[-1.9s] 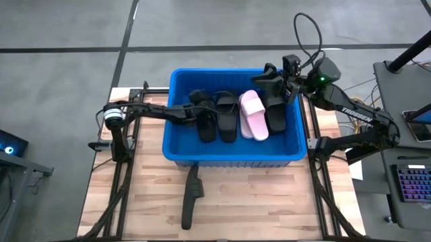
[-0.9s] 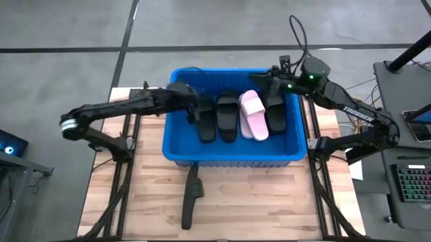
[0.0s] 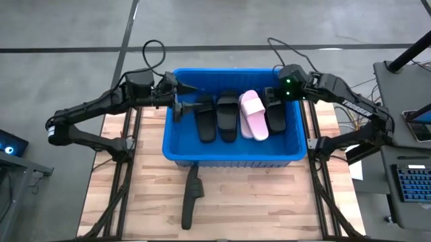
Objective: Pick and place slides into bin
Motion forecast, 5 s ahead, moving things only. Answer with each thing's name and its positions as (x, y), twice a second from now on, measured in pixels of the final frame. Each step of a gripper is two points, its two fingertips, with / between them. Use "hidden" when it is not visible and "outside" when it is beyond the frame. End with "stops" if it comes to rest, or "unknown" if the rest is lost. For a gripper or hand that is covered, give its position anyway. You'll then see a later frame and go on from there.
robot's left gripper: (198, 90)/(201, 104) (207, 92)/(212, 107) (221, 111)/(228, 128) (214, 138)/(220, 157) (212, 181)/(217, 200) (200, 191)/(203, 209) (198, 196)/(201, 214) (199, 196)/(202, 215) (197, 188)/(199, 206) (200, 182)/(200, 198) (200, 182)/(197, 197)
robot's right gripper: (265, 95)/(270, 94) (258, 108)/(261, 106) (258, 110)/(260, 107) (258, 111)/(260, 107) (258, 112)/(261, 108) (259, 118)/(262, 114) (259, 123)/(261, 120) stops

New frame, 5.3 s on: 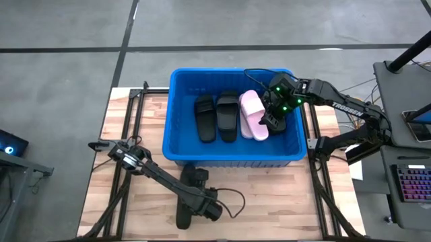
black slide sandal: (187, 196) (197, 201) (207, 205) (212, 172) (206, 115) (202, 107) (204, 112) stops
robot's left gripper: (196, 186)/(194, 193) (193, 189)/(193, 189) (206, 188)/(206, 188) (226, 167)/(226, 167) (204, 92)/(204, 93) (204, 85)/(204, 85) (208, 93)/(208, 93) (210, 93)/(211, 99) (205, 89)/(209, 104) (200, 85)/(206, 99) (214, 103)/(214, 114)
robot's right gripper: (259, 124)/(261, 120) (259, 124)/(261, 120) (259, 124)/(261, 120) (259, 124)/(261, 120) (259, 124)/(261, 120) (258, 122)/(259, 119) (254, 119)/(255, 115) stops

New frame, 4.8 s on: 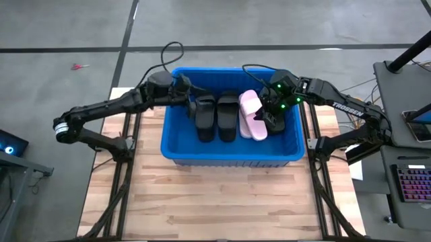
robot's left gripper: (206, 91)/(210, 103) (208, 122)/(208, 122) (172, 126)/(172, 126) (158, 129)/(158, 129) (158, 131)/(158, 131) (159, 132)/(159, 132) (167, 140)/(167, 140) stops
robot's right gripper: (254, 119)/(255, 115) (248, 107)/(248, 103) (249, 93)/(249, 87) (242, 111)/(242, 110) (253, 123)/(253, 123) (283, 128)/(283, 128) stops

